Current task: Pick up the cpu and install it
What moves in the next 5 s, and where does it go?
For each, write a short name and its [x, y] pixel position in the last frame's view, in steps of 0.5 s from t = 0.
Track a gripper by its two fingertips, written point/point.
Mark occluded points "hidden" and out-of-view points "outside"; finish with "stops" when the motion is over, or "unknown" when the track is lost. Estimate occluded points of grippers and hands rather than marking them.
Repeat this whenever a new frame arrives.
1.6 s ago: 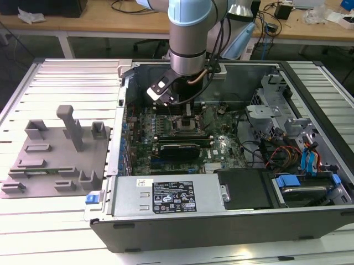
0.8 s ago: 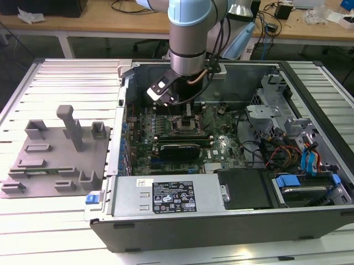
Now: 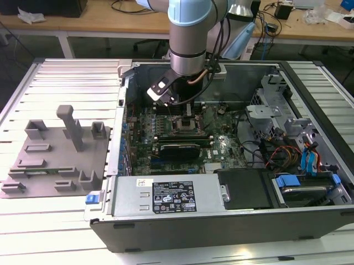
gripper: [185, 125]/[185, 125] [185, 125]/[185, 125] [186, 123]/[186, 123] [186, 121]/[186, 121] [186, 117]/[186, 117] [187, 114]/[187, 114] [187, 114]/[187, 114] [187, 114]/[187, 114] [187, 114]/[187, 114] [188, 109]/[188, 109] [189, 102]/[189, 102]

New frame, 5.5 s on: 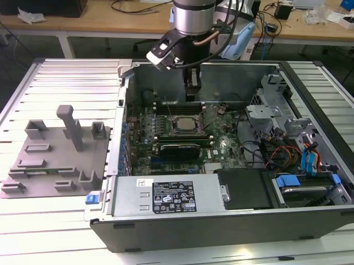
gripper: [189, 101]/[189, 101] [193, 101]/[193, 101] [199, 101]/[199, 101] [206, 101]/[206, 101] [212, 101]/[212, 101] [218, 101]/[218, 101] [223, 102]/[223, 102] [222, 106]/[222, 106] [223, 109]/[223, 109] [222, 112]/[222, 112] [221, 115]/[221, 115]

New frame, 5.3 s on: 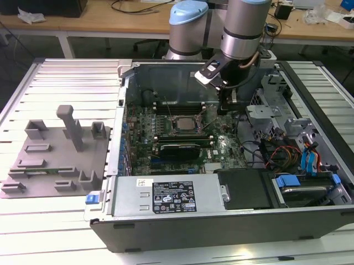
metal CPU socket cover: [211, 117] [207, 117] [204, 116] [200, 116] [191, 120] [186, 124] stops
gripper: [221, 115]/[221, 115] [217, 115]/[217, 115] [212, 115]/[212, 115] [205, 115]/[205, 115] [198, 115]/[198, 115] [197, 115]/[197, 115] [194, 115]/[194, 115] [191, 116]/[191, 115] [189, 117]/[189, 117] stops

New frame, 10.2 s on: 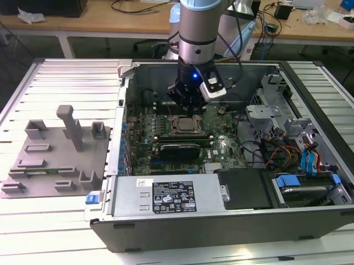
gripper: [190, 116]/[189, 116] [189, 116]/[189, 116] [189, 117]/[189, 117] [189, 118]/[189, 118] [189, 120]/[189, 120] [186, 121]/[186, 121] [182, 122]/[182, 122] [178, 123]/[178, 123] [175, 125]/[175, 125] stops

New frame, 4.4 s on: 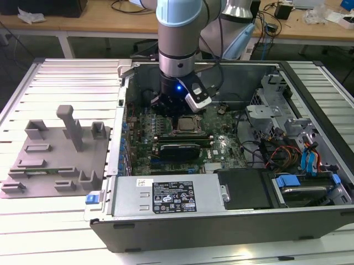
gripper: [175, 125]/[174, 125] [175, 127]/[174, 127] [175, 122]/[175, 122] [175, 117]/[175, 117] [186, 116]/[185, 116] [189, 116]/[188, 116] stops

